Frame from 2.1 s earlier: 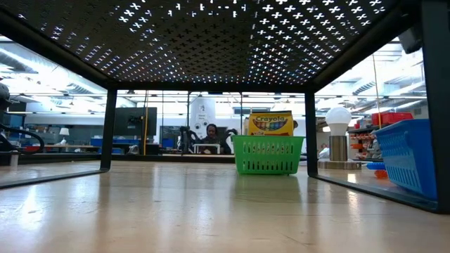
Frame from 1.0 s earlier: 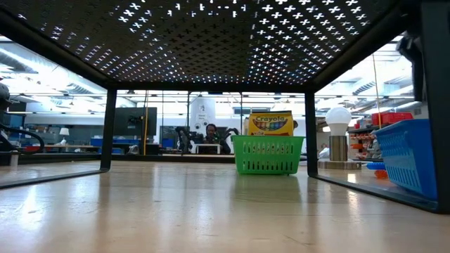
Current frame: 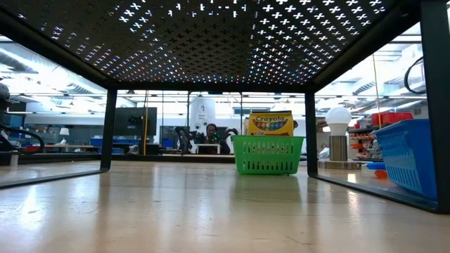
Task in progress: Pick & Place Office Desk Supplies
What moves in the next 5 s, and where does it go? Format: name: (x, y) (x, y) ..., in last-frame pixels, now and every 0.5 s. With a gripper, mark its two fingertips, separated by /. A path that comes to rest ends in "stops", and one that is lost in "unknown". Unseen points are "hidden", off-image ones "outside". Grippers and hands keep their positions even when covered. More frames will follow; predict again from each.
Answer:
right gripper: outside outside outside outside outside outside outside outside outside (426, 114)/(443, 112) (404, 117)/(419, 115)

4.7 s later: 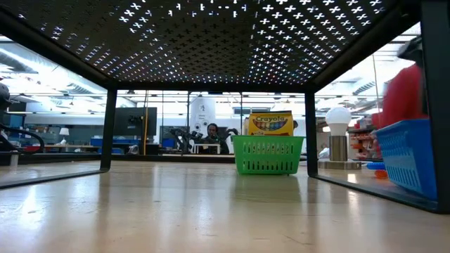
blue marker: (382, 166) (382, 166) (382, 166) (382, 166) (380, 166) (379, 166) (374, 155) hidden hidden hidden hidden
right gripper: (426, 114)/(443, 112) (390, 119)/(403, 117) (376, 130)/(390, 130) (375, 147)/(392, 148) (372, 158)/(387, 159) (371, 166)/(382, 167) (367, 154)/(377, 155) (391, 155)/(402, 156) (416, 156)/(427, 157) (423, 152)/(437, 154) (405, 143)/(426, 144)

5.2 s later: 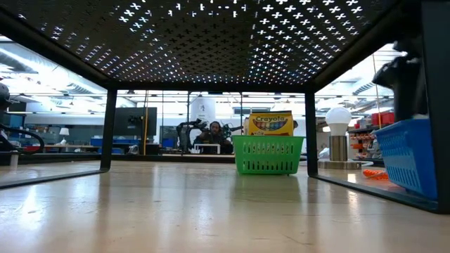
orange cord bundle: (378, 174) (378, 174) (378, 174) (378, 174) (375, 174) (370, 164) (381, 117) (408, 82) hidden hidden hidden
right gripper: (397, 139)/(422, 141) (385, 148)/(406, 149) (372, 156)/(391, 157) (370, 167)/(389, 169) (369, 173)/(384, 175) (373, 164)/(382, 164) (384, 115)/(391, 115) (419, 84)/(427, 84) (435, 133)/(445, 134) (431, 148)/(448, 151) (424, 156)/(445, 159)

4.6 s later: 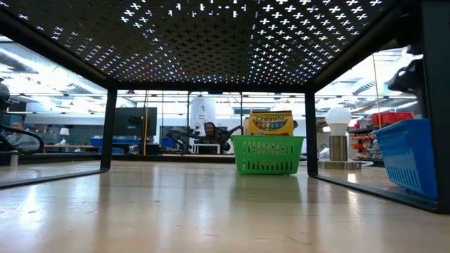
right gripper: (429, 149)/(449, 152) (423, 158)/(444, 161) (416, 167)/(439, 170) (426, 177)/(442, 179) (426, 162)/(437, 164) (428, 107)/(439, 108) (431, 118)/(443, 119) (433, 128)/(446, 130) (435, 135)/(449, 136) outside outside

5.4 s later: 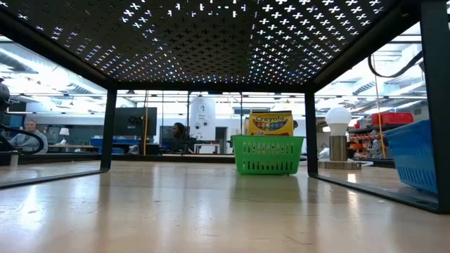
right gripper: (437, 134)/(447, 134) (437, 136)/(447, 136) (432, 136)/(443, 136) (414, 146)/(425, 146) (395, 144)/(408, 142) (394, 131)/(409, 130) (411, 112)/(425, 114) outside outside outside (430, 134)/(447, 134)

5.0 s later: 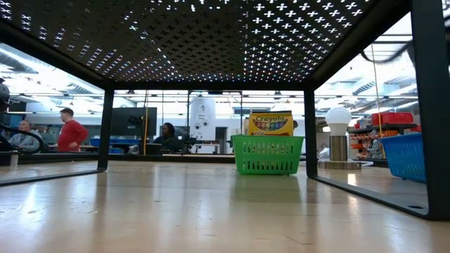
blue plastic basket: (420, 157) (420, 156) (418, 124) (409, 88) (389, 54) (371, 42) (351, 37) (321, 31) (308, 26) (303, 25) (301, 25)
right gripper: (430, 134)/(447, 134) (432, 141)/(442, 141) (432, 104)/(442, 104) (425, 62)/(435, 62) (406, 24)/(416, 24) (388, 10)/(398, 10) (373, 7)/(382, 7) outside outside outside outside

